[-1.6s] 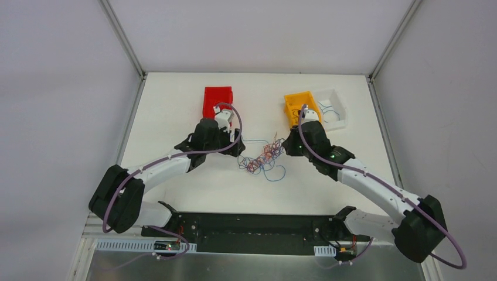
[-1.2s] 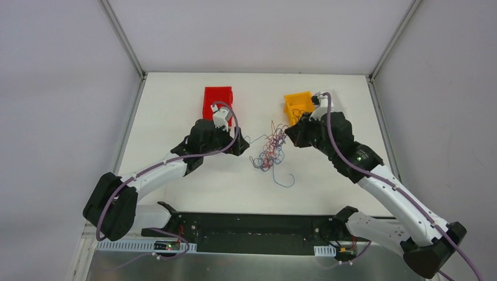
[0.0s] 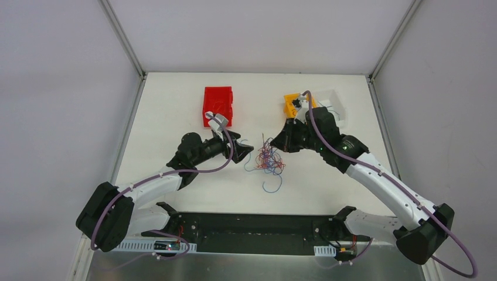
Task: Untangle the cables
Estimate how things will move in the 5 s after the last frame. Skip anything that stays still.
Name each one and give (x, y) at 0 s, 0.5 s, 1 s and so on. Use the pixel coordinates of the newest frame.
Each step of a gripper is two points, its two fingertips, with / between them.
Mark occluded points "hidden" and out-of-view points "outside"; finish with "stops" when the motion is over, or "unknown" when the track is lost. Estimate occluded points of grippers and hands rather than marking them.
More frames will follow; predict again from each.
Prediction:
orange-red cable: (269, 157) (264, 151) (259, 145) (252, 143) (252, 139) (250, 135) (247, 128) (244, 118) (238, 112) (238, 125) (249, 150)
blue cable: (258, 158) (255, 159) (252, 159) (250, 158) (244, 155) (245, 155) (243, 157) (244, 159) (254, 160) (280, 164) (278, 166)
tangled multicolour cable bundle: (269, 159) (264, 156) (259, 152) (256, 149) (279, 145) (274, 147) (263, 153) (259, 160) (277, 159) (305, 164) (294, 164)
robot's left gripper: (241, 135)/(253, 146) (242, 135)/(254, 146) (247, 137)/(258, 148) (243, 135)/(243, 135) (210, 136)/(211, 136) (220, 130)/(220, 130) (240, 117)/(241, 117) (243, 112)/(244, 112) (194, 85)/(195, 85) (182, 97)/(182, 97) (211, 133)/(213, 134)
robot's right gripper: (271, 143)/(271, 143) (263, 134)/(263, 134) (262, 126)/(262, 126) (283, 117)/(283, 117) (355, 124)/(355, 124) (313, 128)/(324, 132) (260, 151)/(274, 147) (240, 140)/(250, 134) (284, 148)/(287, 149) (314, 151)/(315, 151) (299, 150)/(299, 150)

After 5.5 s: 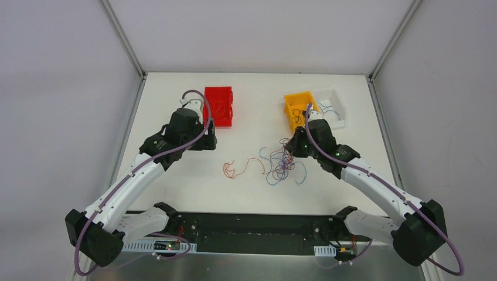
orange-red cable: (249, 165) (249, 165) (249, 165) (248, 165) (248, 165) (239, 159) (232, 155) (232, 163) (229, 172) (233, 175) (239, 171)
tangled multicolour cable bundle: (284, 161) (283, 163) (283, 163) (282, 164) (282, 165) (286, 167) (289, 169) (290, 170) (294, 170) stops
robot's left gripper: (198, 139)/(216, 140) (220, 139)/(236, 143) (247, 140)/(258, 152) (268, 141)/(275, 152) (277, 150)/(278, 153) (260, 138)/(260, 138) (241, 135)/(242, 135) (230, 132)/(231, 132) (220, 161)/(220, 161) (216, 174)/(225, 174) (217, 175)/(239, 176)
robot's right gripper: (287, 147)/(287, 147) (286, 149)/(286, 149) (285, 149)/(285, 149) (283, 150)/(284, 150) (283, 150)/(283, 150) (287, 155)/(289, 155) (292, 159)/(295, 159) (290, 153)/(303, 156) (288, 151)/(306, 155) (285, 149)/(303, 153) (283, 151)/(301, 155)

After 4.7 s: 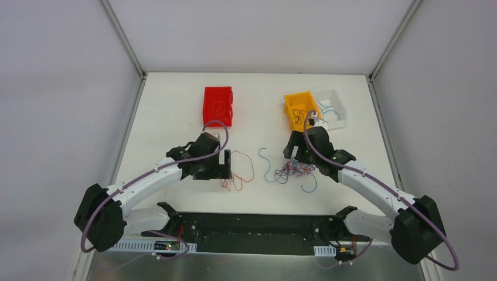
orange-red cable: (237, 172) (240, 170) (244, 168) (248, 166) (231, 139) (218, 114) (211, 96) (211, 84) (208, 74) (196, 72) (201, 80)
robot's left gripper: (210, 177)/(232, 177) (221, 177)/(243, 178) (228, 176)/(244, 175) (234, 175)/(235, 175) (215, 142)/(215, 142) (203, 97)/(204, 97) (199, 63)/(199, 63) (193, 45)/(193, 45) (183, 49)/(184, 49) (177, 41)/(178, 41) (190, 54)/(191, 54)

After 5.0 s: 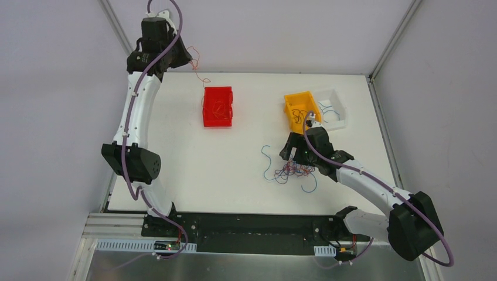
orange-red cable: (202, 81) (213, 91) (215, 99) (216, 105) stops
robot's left gripper: (192, 57)/(192, 57) (206, 72)/(206, 72) (209, 94)/(209, 94) (210, 103)/(210, 103) (217, 112)/(217, 112) (207, 99)/(220, 98) (235, 116)/(251, 120) (250, 139)/(262, 145) (242, 141)/(253, 150) (239, 137)/(252, 145) (238, 136)/(250, 145)
robot's right gripper: (281, 153)/(298, 157) (281, 153)/(298, 157) (281, 152)/(298, 156) (281, 152)/(298, 156) (281, 151)/(298, 155) (287, 151)/(304, 156) (294, 159)/(306, 163) (289, 158)/(295, 159) (284, 156)/(296, 157) (286, 160)/(286, 160) (272, 143)/(272, 143)

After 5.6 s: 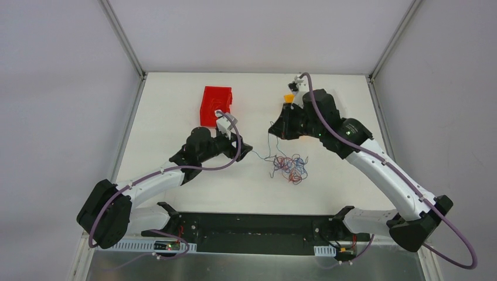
blue cable: (270, 147) (268, 134) (269, 114) (296, 98) (316, 88) (323, 87) (330, 86) (344, 107) (337, 106) (333, 91) (341, 72)
tangled multicolour cable bundle: (290, 168) (289, 168) (288, 167) (290, 165) (291, 164) (290, 165) (289, 165) (276, 164) stops
robot's left gripper: (240, 136)/(252, 146) (243, 136)/(255, 147) (243, 137)/(255, 148) (244, 140)/(256, 150) (257, 141)/(268, 150) (285, 134)/(294, 142) (272, 149)/(272, 149) (235, 149)/(235, 149) (229, 147)/(230, 147) (232, 144)/(232, 145) (233, 145)/(233, 145)
robot's right gripper: (270, 130)/(270, 130) (262, 110)/(262, 110) (273, 79)/(273, 79) (309, 43)/(309, 43) (323, 42)/(323, 42) (326, 41)/(326, 41) (342, 51)/(342, 51) (374, 63)/(374, 63) (355, 62)/(355, 62) (349, 54)/(349, 54) (359, 28)/(359, 28)

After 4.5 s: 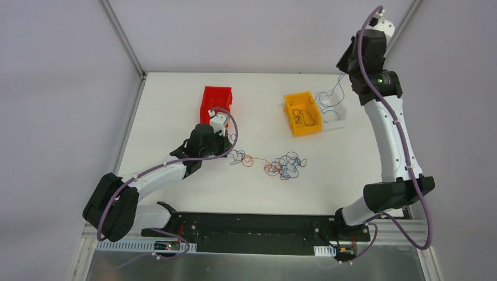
blue cable: (332, 92) (341, 73) (342, 68) (335, 92) (332, 100) (330, 108) (330, 111) (329, 113) (328, 114) (327, 111) (327, 109)
robot's right gripper: (346, 58)/(346, 58) (360, 29)/(360, 29) (360, 27)/(360, 27) (347, 62)/(347, 62) (340, 73)/(340, 73) (330, 87)/(330, 87) (324, 97)/(324, 97) (326, 109)/(326, 109) (323, 109)/(328, 111) (297, 99)/(319, 104) (260, 158)/(275, 153)

